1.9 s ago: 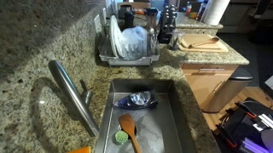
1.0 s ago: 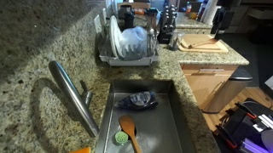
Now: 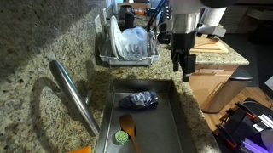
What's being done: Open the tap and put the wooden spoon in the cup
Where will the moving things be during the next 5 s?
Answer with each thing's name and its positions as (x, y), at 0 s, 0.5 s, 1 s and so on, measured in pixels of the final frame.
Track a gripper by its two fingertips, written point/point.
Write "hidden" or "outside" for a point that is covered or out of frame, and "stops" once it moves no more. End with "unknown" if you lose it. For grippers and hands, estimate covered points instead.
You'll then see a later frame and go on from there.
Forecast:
gripper: (175, 70)/(184, 79) (167, 82)/(175, 93) (143, 82)/(145, 95) (129, 63)/(124, 73) (116, 66)/(110, 77) (109, 64)/(101, 75) (101, 73)/(92, 83) (97, 72)/(87, 82) (97, 75)/(86, 85) (94, 76)/(83, 86) (94, 73)/(84, 84)

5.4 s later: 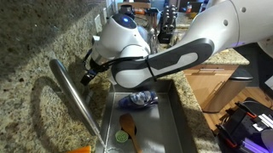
gripper: (95, 72)/(85, 83) (96, 70)/(86, 82) (91, 65)/(78, 75) (94, 40)/(76, 38) (102, 45)/(84, 44) (124, 64)/(105, 67) (135, 64)/(117, 68) (155, 77)/(136, 83) (193, 69)/(171, 78) (206, 57)/(187, 67) (236, 39)/(214, 49)

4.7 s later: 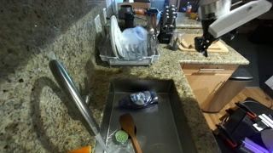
gripper: (226, 44)/(206, 55) (237, 39)/(215, 49) outside/(251, 28) outside/(267, 26) outside outside/(268, 28) (267, 44)/(251, 41) (258, 38)/(247, 34) (240, 40)/(230, 35) (224, 39)/(215, 34) (215, 45)/(207, 40)

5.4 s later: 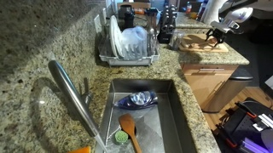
wooden spoon: (205, 43) (206, 43) (206, 43) (207, 44) (212, 44) (214, 44) (211, 35) (208, 19) (206, 15) (191, 9) (183, 7)
gripper: (215, 46)/(206, 41) (216, 46)/(208, 41) (216, 46)/(207, 41) (215, 48)/(208, 43) (216, 47)/(213, 45) (216, 46)/(214, 45) (215, 34)/(213, 33) (213, 15)/(211, 14) (214, 10)/(211, 9) outside outside

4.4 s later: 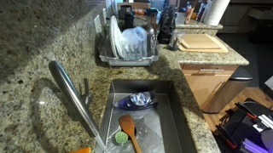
wooden spoon: (193, 9) (185, 9) (178, 3) (178, 3) (181, 3) (186, 3) (181, 5) (178, 5) (179, 7) (180, 9) (181, 11)

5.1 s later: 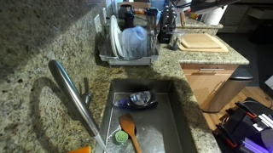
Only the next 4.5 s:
wooden spoon: (181, 12) (179, 10) (178, 14) (181, 19) (181, 20) (181, 19) (180, 18) (180, 19) (180, 22) (181, 31)
gripper: outside outside outside (183, 6)/(179, 7) (182, 5)/(179, 6) outside/(180, 0) (181, 2)/(178, 3) (181, 3)/(178, 4) (181, 5)/(177, 5) (181, 16)/(177, 17)

